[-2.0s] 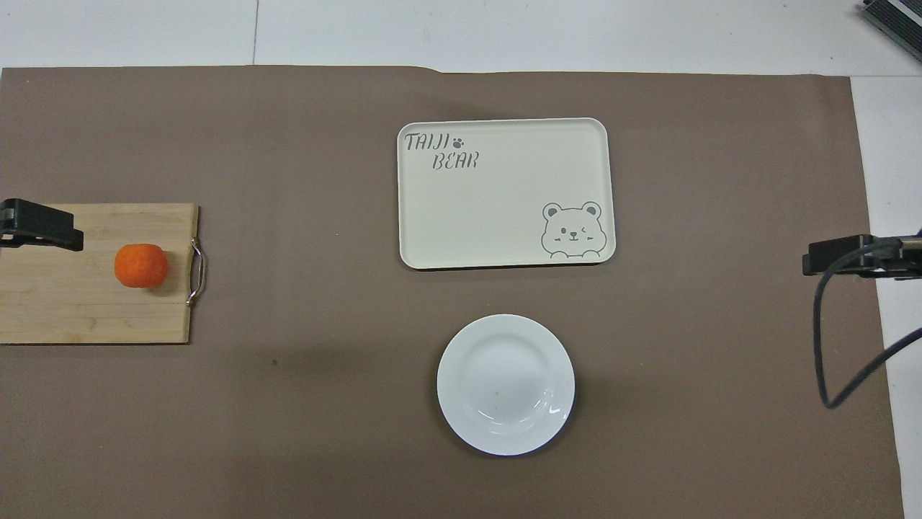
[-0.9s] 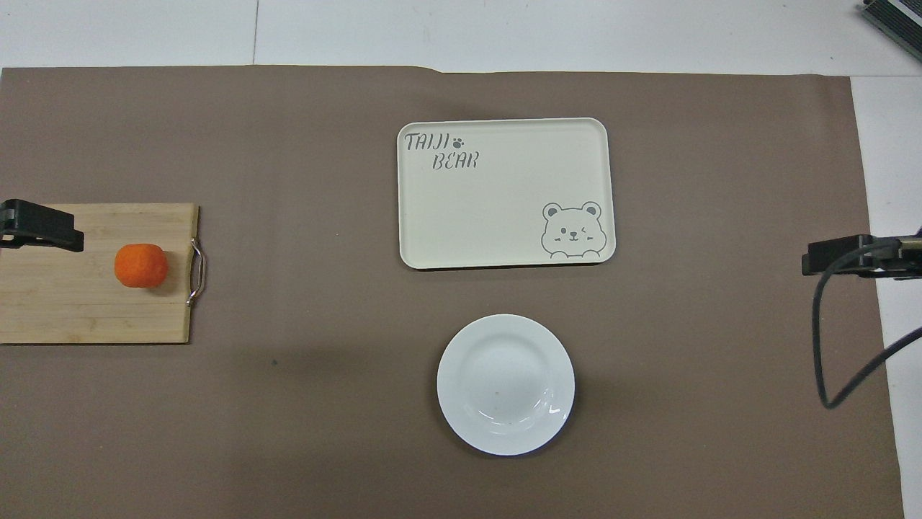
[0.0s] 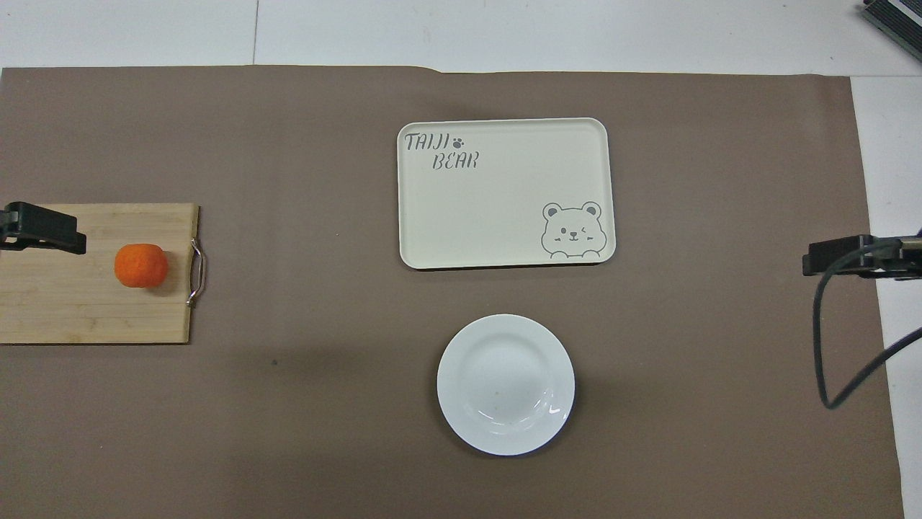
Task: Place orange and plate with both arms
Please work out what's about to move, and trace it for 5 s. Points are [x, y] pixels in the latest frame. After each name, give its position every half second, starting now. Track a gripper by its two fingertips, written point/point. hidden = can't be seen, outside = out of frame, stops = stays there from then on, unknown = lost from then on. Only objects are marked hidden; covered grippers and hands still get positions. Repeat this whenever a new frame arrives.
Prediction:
orange: [141, 265] [141, 265] [141, 265] [141, 265] [141, 265] [141, 265] [141, 265] [141, 265] [140, 264] [138, 256] [222, 262]
robot's left gripper: [74, 244]/outside [74, 244]/outside [76, 249]/outside [77, 253]/outside [78, 254]/outside [71, 263]/outside [65, 261]/outside [128, 264]/[68, 268] [162, 267]/[114, 265] [155, 257]/[112, 254] [252, 267]/[207, 261]

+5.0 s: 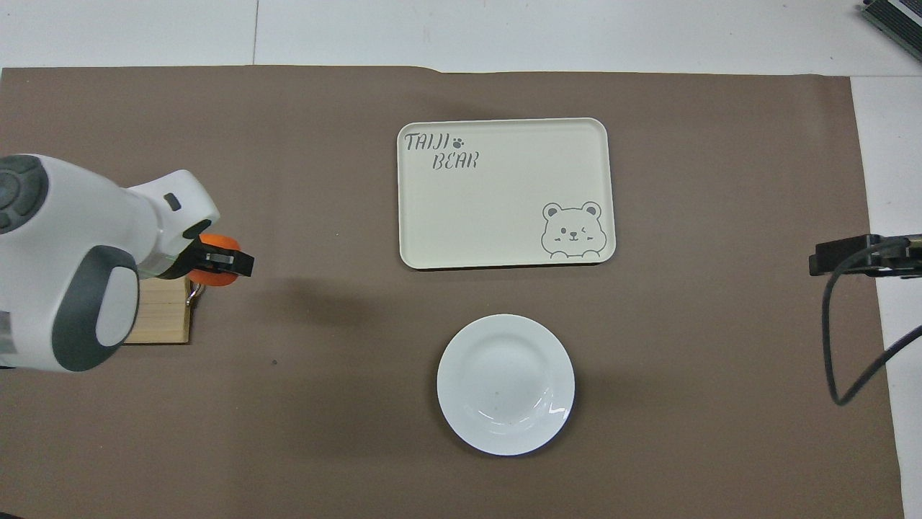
orange: [215, 259] [333, 295] [391, 322] hidden hidden hidden [481, 378] stops
robot's left gripper: [242, 266]/[196, 259] [356, 295]/[310, 290] [405, 318]/[358, 315] [488, 358]/[442, 357] [507, 373]/[465, 371] [522, 372]/[470, 369] [487, 330]/[430, 333] [361, 251]/[303, 253] [230, 220]/[168, 219] [132, 229]/[54, 224] [112, 240]/[29, 234]
robot's right gripper: [903, 269]/[819, 265] [903, 269]/[818, 265] [898, 261]/[814, 258] [894, 256]/[811, 252] [893, 257]/[811, 253] [871, 263]/[794, 262] [766, 273]/[709, 279] [682, 300]/[642, 314] [609, 338]/[574, 347] [577, 357]/[549, 363] [561, 365]/[534, 369]

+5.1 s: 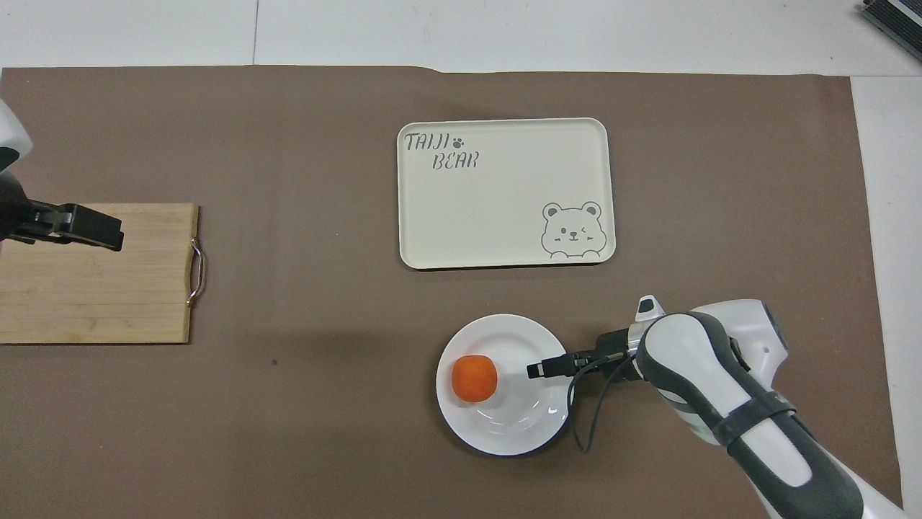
orange: [474, 378] [468, 371] [475, 360] [483, 328] [477, 266] [477, 218] [478, 180] stops
white round plate: [506, 385] [500, 385] [504, 376] [513, 346] [508, 285] [505, 239] [504, 202] stops
robot's right gripper: [555, 367]/[530, 370] [537, 371]/[535, 371] [542, 366]/[540, 366] [549, 339]/[548, 339] [546, 283]/[544, 283] [538, 225]/[536, 225] [542, 202]/[541, 202] [544, 201]/[542, 200] [552, 199]/[539, 194] [597, 187]/[559, 180] [683, 176]/[630, 171]

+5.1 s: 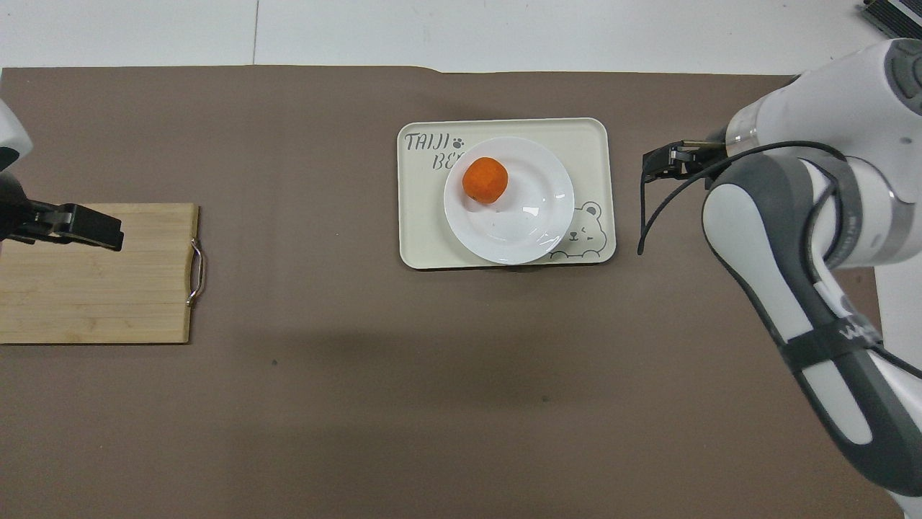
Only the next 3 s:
robot's right gripper: [705, 181]/[648, 174] [830, 220]/[759, 208] [894, 269]/[814, 255] [892, 266]/[812, 258] [906, 261]/[821, 257] stops

